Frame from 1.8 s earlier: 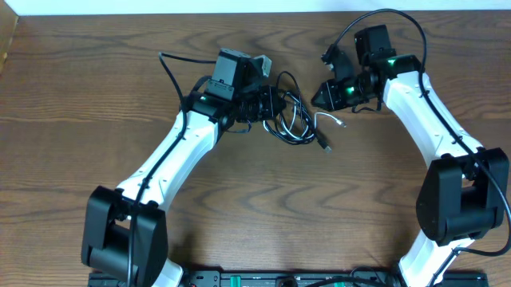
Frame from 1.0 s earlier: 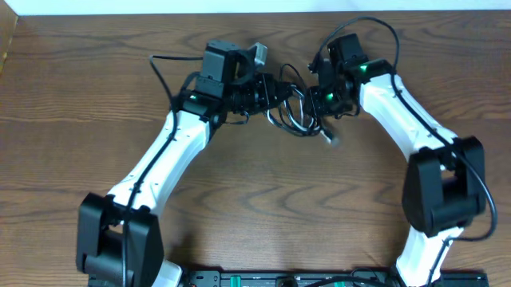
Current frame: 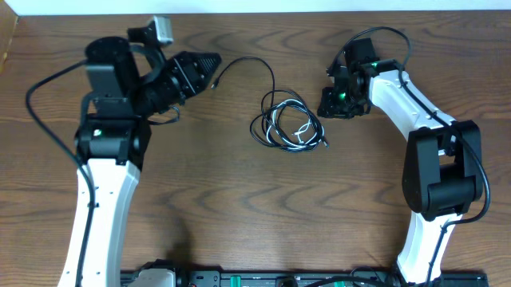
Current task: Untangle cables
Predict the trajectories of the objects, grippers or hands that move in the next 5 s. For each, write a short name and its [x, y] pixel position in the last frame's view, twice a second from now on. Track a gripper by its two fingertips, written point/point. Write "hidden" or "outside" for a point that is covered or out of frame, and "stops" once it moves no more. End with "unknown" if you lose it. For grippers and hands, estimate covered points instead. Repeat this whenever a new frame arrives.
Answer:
black cable: [280, 115] [280, 115] [280, 115] [280, 115] [284, 114] [287, 113] [287, 114] [288, 114] [291, 118] [290, 117] [298, 105]
white cable: [293, 126] [293, 126] [293, 126] [293, 126] [298, 126] [301, 125] [299, 126] [302, 126] [307, 131] [303, 130] [301, 116]
robot's left gripper: [219, 59]/[220, 59] [254, 97]/[265, 95] [269, 114]/[283, 112] [274, 125]/[288, 124] [277, 122]/[291, 122] [284, 121]/[285, 121] [289, 102]/[290, 102] [270, 119]/[293, 121] [288, 123]/[290, 123] [291, 107]/[292, 107] [291, 93]/[292, 93]
robot's right gripper: [318, 113]/[326, 113] [312, 111]/[328, 112] [312, 112]/[328, 112] [312, 112]/[329, 113] [312, 113]/[329, 113] [313, 115]/[331, 115] [309, 116]/[325, 115] [322, 110]/[341, 110] [323, 112]/[341, 112] [310, 114]/[325, 113] [309, 111]/[318, 111]

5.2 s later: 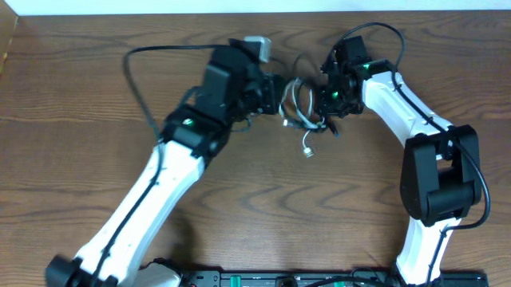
black cable: [302, 100] [285, 116] [285, 116] [289, 116] [292, 108] [288, 113] [292, 122] [303, 129] stops
white cable: [302, 110] [297, 127] [297, 127] [302, 126] [306, 116] [300, 119] [307, 125] [317, 137] stops
robot's left gripper: [281, 78]/[282, 78] [241, 73]/[242, 73] [252, 90]/[256, 90] [253, 92]/[258, 91] [252, 92]/[259, 91] [268, 93]/[287, 94] [275, 112]/[293, 112] [274, 110]/[292, 110] [273, 113]/[291, 113] stops
robot's right gripper: [316, 109]/[323, 110] [318, 110]/[328, 110] [317, 118]/[327, 116] [321, 122]/[327, 121] [323, 119]/[323, 119] [306, 108]/[306, 108] [300, 109]/[300, 109] [307, 105]/[307, 105] [335, 115]/[343, 115] [332, 127]/[342, 125] [342, 132]/[344, 132]

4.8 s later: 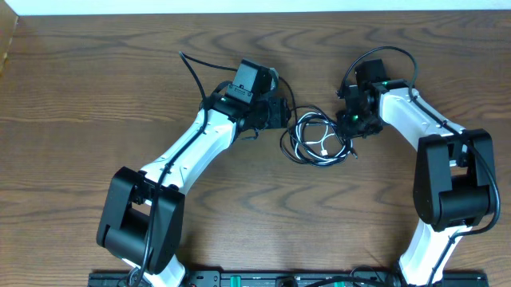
black cable: [308, 128] [302, 128] [292, 125] [296, 103] [297, 79] [291, 90] [291, 111] [299, 119] stops
white cable: [322, 139] [315, 138] [307, 130] [306, 114] [305, 95] [303, 104] [305, 124] [308, 132] [313, 134] stops
robot's left gripper: [272, 115]/[291, 115] [273, 115]/[291, 115] [287, 113]/[304, 114] [295, 108]/[311, 104] [291, 94]/[307, 85] [281, 79]/[300, 67] [294, 113]/[306, 110] [298, 113]/[303, 112] [299, 96]/[302, 96] [268, 114]/[291, 114] [271, 135]/[291, 137]
robot's right gripper: [340, 133]/[348, 132] [335, 132]/[335, 132] [311, 113]/[311, 113] [310, 111]/[310, 111] [301, 97]/[301, 97] [294, 81]/[294, 81] [329, 60]/[329, 60] [332, 93]/[335, 94] [329, 104]/[336, 104] [328, 108]/[341, 106] [328, 108]/[341, 107]

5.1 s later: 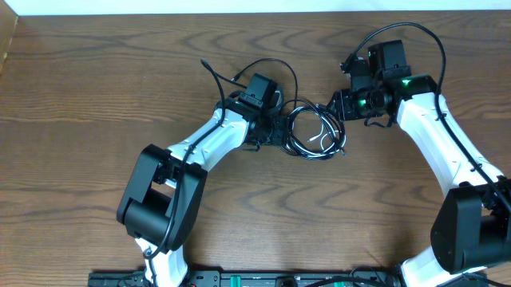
black cable: [302, 119] [303, 120] [305, 121] [302, 115] [299, 109] [276, 107] [264, 103] [269, 95] [269, 89] [265, 95] [258, 103]
white cable: [315, 134] [315, 135] [315, 136] [306, 129] [297, 122] [276, 118] [265, 114] [268, 108] [269, 103] [266, 110] [261, 120]
robot's left gripper: [271, 137]/[290, 138] [274, 132]/[290, 131] [288, 129]/[290, 129] [296, 101]/[297, 101] [299, 95]/[300, 95] [287, 87]/[288, 87] [251, 95]/[252, 94] [270, 77]/[271, 77] [272, 69]/[273, 68] [273, 70]/[274, 69] [253, 95]/[264, 86]
robot's right gripper: [328, 108]/[341, 107] [328, 108]/[341, 107] [320, 109]/[333, 107] [303, 107]/[315, 105] [291, 95]/[304, 97] [314, 115]/[314, 115] [337, 115]/[340, 115] [290, 120]/[302, 117] [282, 126]/[291, 121] [279, 122]/[279, 122] [290, 116]/[290, 116]

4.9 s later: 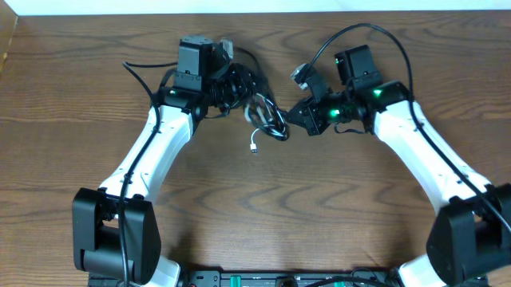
black cable: [260, 100] [249, 110] [244, 112] [244, 112] [242, 112] [239, 111] [231, 108] [231, 107] [252, 94] [268, 99] [270, 100]
white cable: [263, 118] [256, 127] [255, 128] [254, 128] [252, 128] [249, 126] [242, 123] [242, 118] [260, 89] [274, 94] [275, 96]
robot's left gripper: [258, 87]/[266, 81] [223, 120]/[244, 114] [217, 108]/[241, 106] [267, 140]/[288, 151] [268, 133]/[283, 146] [264, 141]/[275, 152] [250, 137]/[263, 150] [258, 139]/[259, 140] [263, 77]/[265, 76] [276, 70]/[278, 68] [278, 70]/[279, 69]
robot's right gripper: [286, 118]/[286, 118] [313, 109]/[325, 107] [329, 102]/[342, 102] [329, 102]/[342, 102] [329, 103]/[342, 102] [329, 103]/[342, 102] [329, 103]/[342, 103] [328, 102]/[341, 102] [301, 97]/[310, 93] [280, 97]/[288, 88] [284, 90]/[284, 90]

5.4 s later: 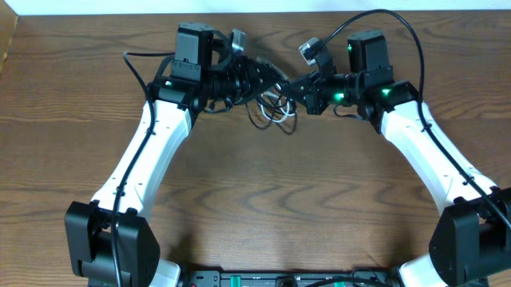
black cable: [271, 101] [275, 114] [289, 132] [294, 146] [297, 132] [294, 124] stops
white cable: [275, 97] [278, 111] [294, 131] [303, 144] [303, 129] [301, 120] [302, 120] stops
robot's left gripper: [272, 85]/[280, 79] [268, 89]/[282, 84] [251, 103]/[268, 98] [252, 105]/[269, 100] [260, 110]/[278, 107] [259, 109]/[278, 108] [261, 103]/[283, 105] [273, 100]/[292, 101] [264, 89]/[281, 88] [277, 85]/[291, 84] [275, 89]/[289, 87]
robot's right gripper: [284, 89]/[284, 89] [283, 88]/[283, 88] [305, 117]/[305, 117] [317, 134]/[317, 134] [315, 122]/[315, 122] [317, 104]/[317, 104] stops

